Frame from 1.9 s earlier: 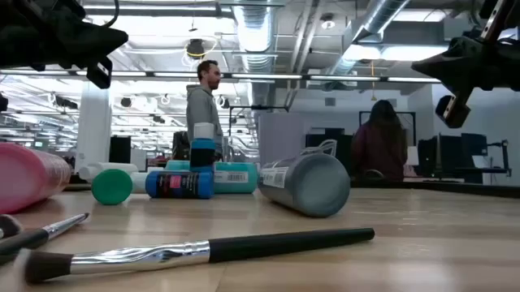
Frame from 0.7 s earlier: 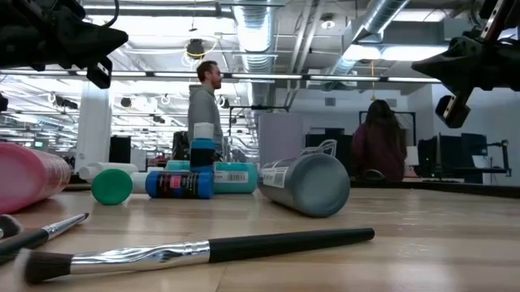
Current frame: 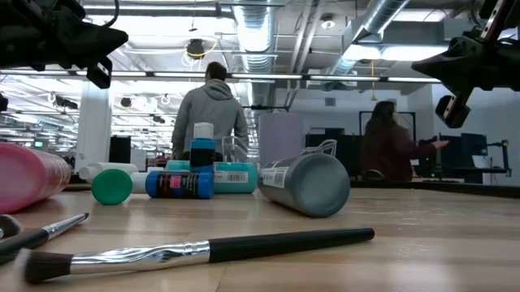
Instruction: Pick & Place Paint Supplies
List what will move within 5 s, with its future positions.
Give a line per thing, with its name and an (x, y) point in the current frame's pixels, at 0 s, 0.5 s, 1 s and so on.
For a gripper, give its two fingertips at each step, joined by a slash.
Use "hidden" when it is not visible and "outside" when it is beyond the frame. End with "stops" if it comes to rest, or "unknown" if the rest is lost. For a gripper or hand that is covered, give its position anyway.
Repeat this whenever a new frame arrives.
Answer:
robot's left gripper: (128, 37)/(127, 37) (128, 37)/(127, 37) (128, 38)/(127, 37) (126, 18)/(126, 18) outside outside outside outside outside outside outside
robot's right gripper: (411, 69)/(411, 69) (411, 69)/(411, 69) (411, 69)/(411, 69) (411, 69)/(411, 69) (411, 66)/(411, 66) (405, 42)/(405, 42) outside outside outside outside outside

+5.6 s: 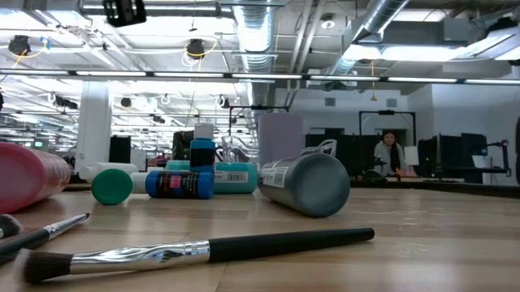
robot's left gripper: outside outside (103, 43)/(103, 43) (94, 52)/(94, 52) (94, 51)/(94, 51) (95, 50)/(95, 49) stops
robot's right gripper: outside outside (286, 12)/(286, 12) (283, 26)/(283, 26) (271, 15)/(271, 15) (300, 32)/(312, 40) (292, 57)/(332, 80) (286, 98)/(331, 118) (244, 73)/(285, 101) (232, 63)/(268, 91) (237, 66)/(270, 91)

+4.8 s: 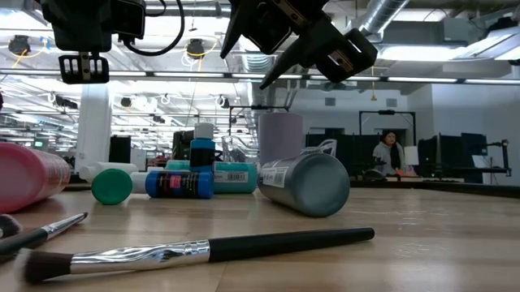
gray paint bottle: (304, 183) (304, 183) (304, 183) (304, 183) (304, 183) (302, 183) (297, 184) (293, 184) (295, 184) (301, 184) (310, 183)
robot's left gripper: (97, 48)/(97, 47) (97, 48)/(97, 47) (99, 46)/(99, 46) (100, 45)/(100, 45) (101, 46)/(101, 45) (96, 44)/(96, 43) (85, 40)/(85, 39) (96, 44)/(96, 44) (97, 42)/(97, 42) stops
robot's right gripper: (227, 59)/(261, 86) (256, 79)/(286, 100) (279, 94)/(310, 110) (278, 96)/(309, 111) (281, 100)/(320, 118) (282, 118)/(330, 133) (280, 108)/(332, 126) (261, 131)/(312, 149) (259, 159)/(312, 174) (281, 169)/(332, 178) (283, 175)/(330, 181)

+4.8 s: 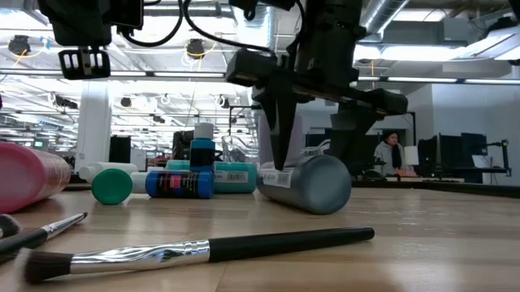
gray paint bottle: (305, 183) (314, 183) (311, 181) (298, 160) (258, 94) (221, 32) (199, 0) hidden hidden hidden hidden
robot's left gripper: (100, 41)/(100, 41) (102, 41)/(102, 40) (104, 40)/(104, 40) (106, 42)/(106, 42) (115, 49)/(115, 48) (117, 43)/(117, 43) outside outside (163, 5)/outside (181, 4)/outside outside
robot's right gripper: (281, 172)/(328, 179) (293, 199)/(344, 203) (298, 198)/(339, 202) (285, 175)/(321, 183) (234, 99)/(270, 116) (196, 11)/(227, 37) outside outside outside outside outside

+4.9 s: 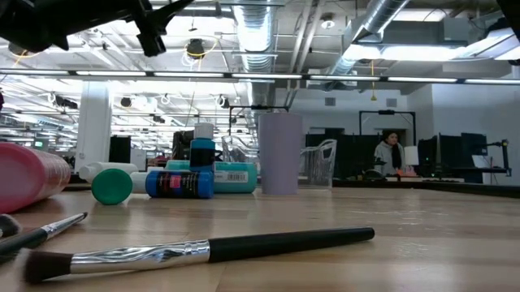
gray paint bottle: hidden hidden hidden hidden hidden (229, 46) (244, 74) (238, 103) (244, 130) (251, 140) (259, 149)
robot's left gripper: outside outside outside outside (202, 10)/outside (217, 61)/(218, 42) (247, 74)/(254, 63) (240, 96)/(250, 91) (247, 119)/(257, 116) (256, 132)/(265, 130) (261, 138)/(271, 136)

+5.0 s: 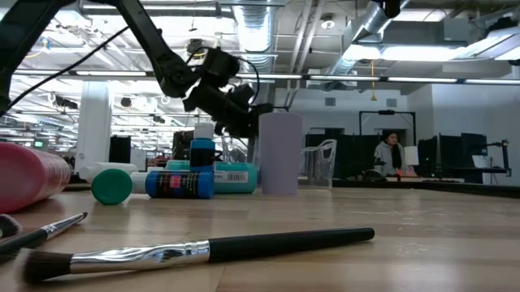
robot's left gripper: (261, 138)/(271, 136) (262, 141)/(274, 139) (263, 139)/(278, 136) (248, 131)/(266, 129) (246, 116)/(262, 111) (256, 126)/(268, 121) (259, 141)/(266, 138) (256, 138)/(262, 136) (263, 127)/(269, 123) (263, 82)/(268, 76) (268, 60)/(272, 51)

